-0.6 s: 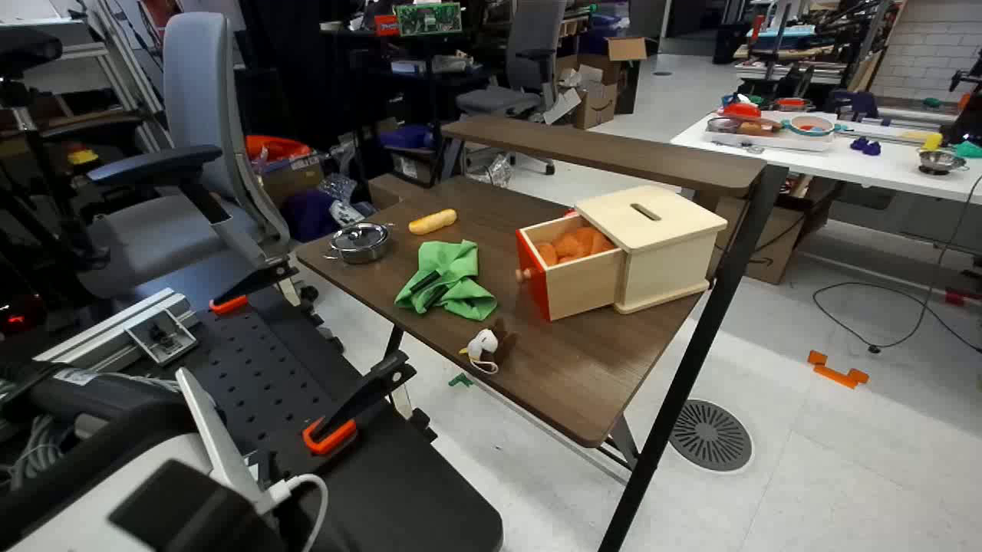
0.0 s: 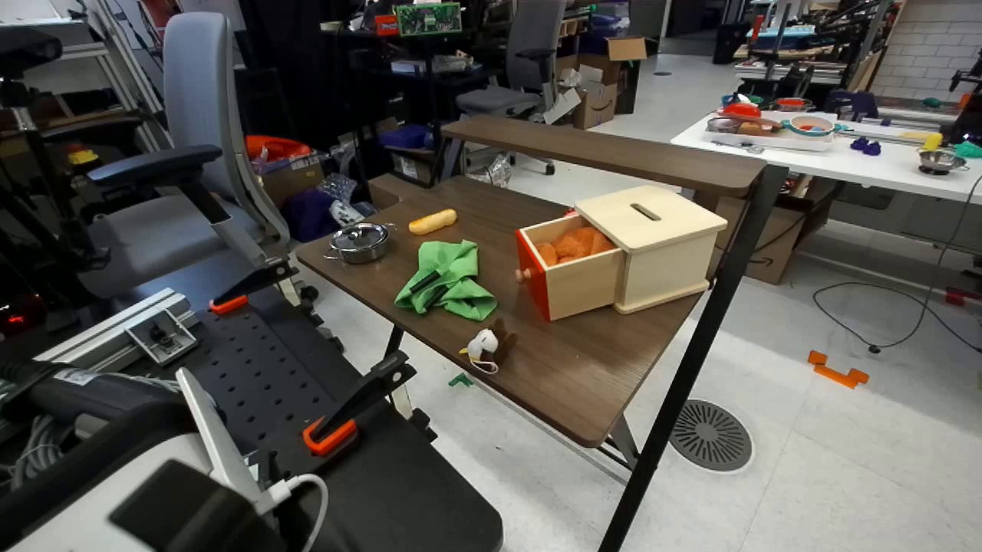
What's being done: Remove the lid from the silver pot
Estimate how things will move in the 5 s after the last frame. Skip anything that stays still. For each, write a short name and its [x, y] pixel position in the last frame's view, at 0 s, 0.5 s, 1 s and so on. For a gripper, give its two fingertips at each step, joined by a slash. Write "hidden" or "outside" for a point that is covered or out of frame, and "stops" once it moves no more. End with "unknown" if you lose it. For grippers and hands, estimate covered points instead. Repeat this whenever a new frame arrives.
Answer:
gripper: outside outside outside outside [355, 48]/[309, 56] [357, 151]/[315, 147] [357, 199]/[317, 193] [373, 225]/[335, 218] [376, 232]/[339, 226] [369, 236]/[345, 233] [364, 234]/[357, 233]

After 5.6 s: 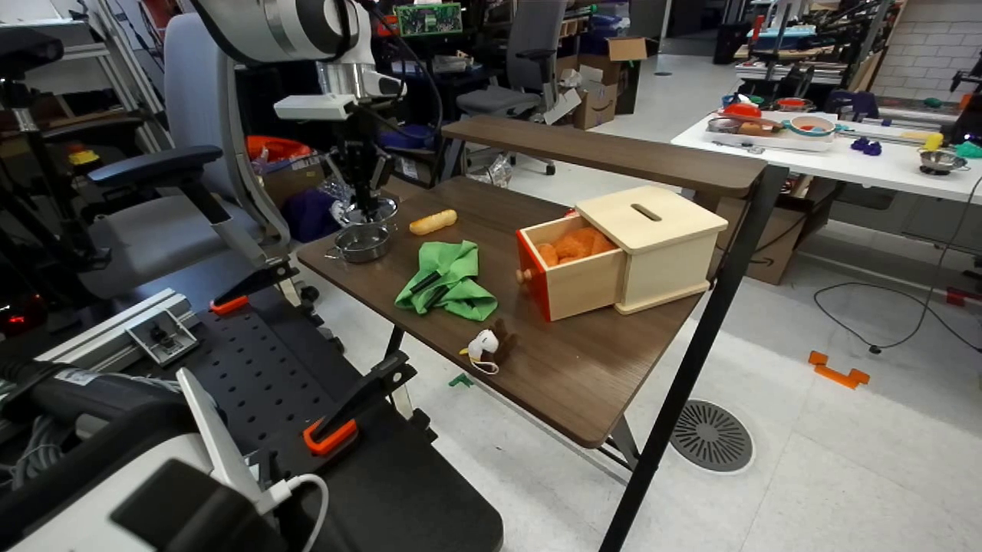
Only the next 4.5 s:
silver pot lid: [370, 210] [400, 176] [411, 190] [417, 208] [423, 203] [443, 196] [473, 208] [488, 220] [484, 227] [480, 235]
gripper: [375, 207]/[367, 207] [406, 167]/[398, 167] [415, 189]/[408, 188] [421, 205]/[414, 205] [427, 201]/[420, 201] [446, 191]/[438, 192] [486, 201]/[478, 201] [492, 224]/[484, 224] [493, 236]/[478, 235] [503, 218]/[468, 220]

